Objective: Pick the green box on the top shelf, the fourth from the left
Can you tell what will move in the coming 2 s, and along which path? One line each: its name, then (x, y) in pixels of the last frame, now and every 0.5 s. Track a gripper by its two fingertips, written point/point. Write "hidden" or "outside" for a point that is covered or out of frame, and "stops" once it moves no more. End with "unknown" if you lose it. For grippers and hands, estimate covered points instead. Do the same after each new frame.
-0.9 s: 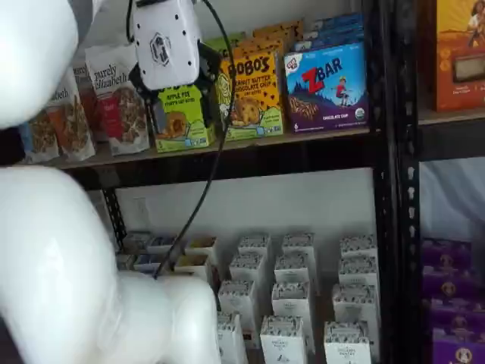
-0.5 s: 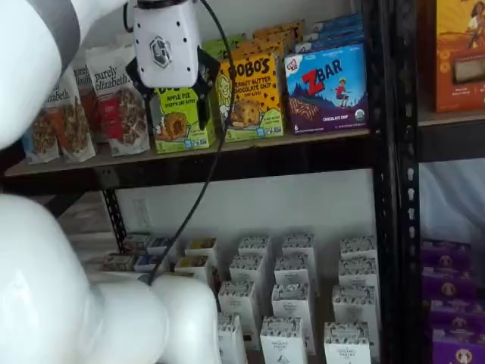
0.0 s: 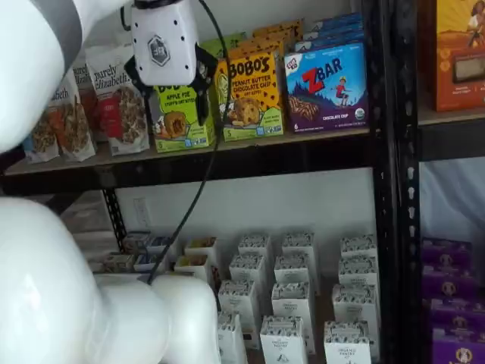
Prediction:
white robot gripper with black fingers: (151, 132)/(202, 125) (150, 125)/(199, 119) (149, 113)/(194, 107) (149, 103)/(192, 98) (147, 96)/(188, 91)

